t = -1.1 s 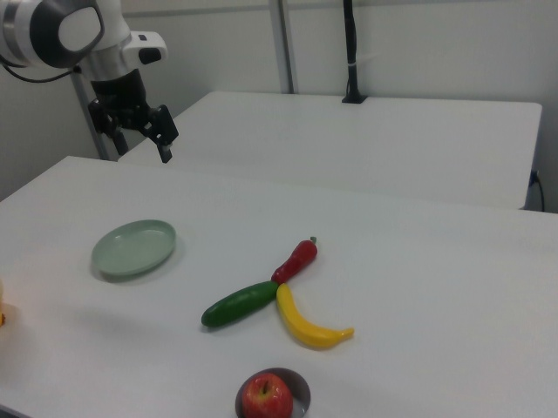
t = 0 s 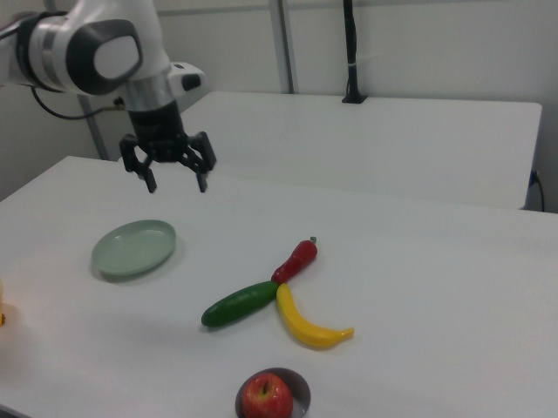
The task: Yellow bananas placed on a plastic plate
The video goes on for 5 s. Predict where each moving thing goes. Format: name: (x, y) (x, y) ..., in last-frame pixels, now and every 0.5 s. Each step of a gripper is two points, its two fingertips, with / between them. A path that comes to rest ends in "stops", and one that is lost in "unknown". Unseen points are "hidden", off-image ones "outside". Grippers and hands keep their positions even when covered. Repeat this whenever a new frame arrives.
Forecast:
yellow banana: (305, 327) (305, 327) (305, 327) (305, 327) (305, 327) (306, 327) (308, 329) (307, 326) (290, 296) (274, 266) (207, 234)
gripper: (202, 189)/(156, 190) (252, 217)/(201, 228) (289, 264)/(241, 277) (312, 294)/(267, 308) (320, 309)/(276, 324) (320, 315)/(278, 329) (313, 323)/(291, 331) (309, 326)/(296, 331) (306, 317)/(293, 322) (282, 268)/(267, 272) (197, 214)/(182, 215)

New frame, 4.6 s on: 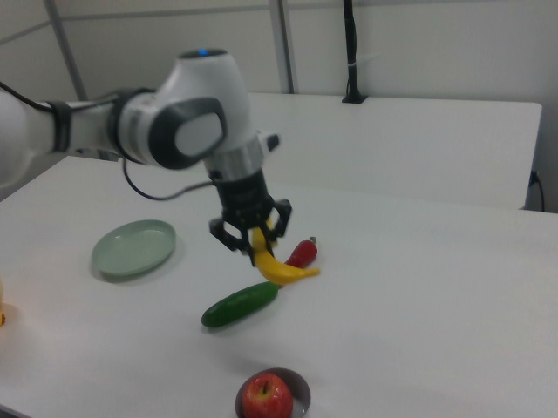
yellow banana: (272, 263) (200, 231) (129, 200) (130, 214) (131, 229) (132, 243) stops
gripper: (273, 259)/(258, 264) (192, 212)/(177, 212) (133, 207)/(120, 206) (126, 218)/(116, 216) (133, 241)/(123, 239) (135, 246)/(124, 244) (143, 244)/(113, 239) (130, 219)/(96, 212) (126, 181)/(89, 172) (138, 179)/(102, 165) (163, 173)/(129, 160)

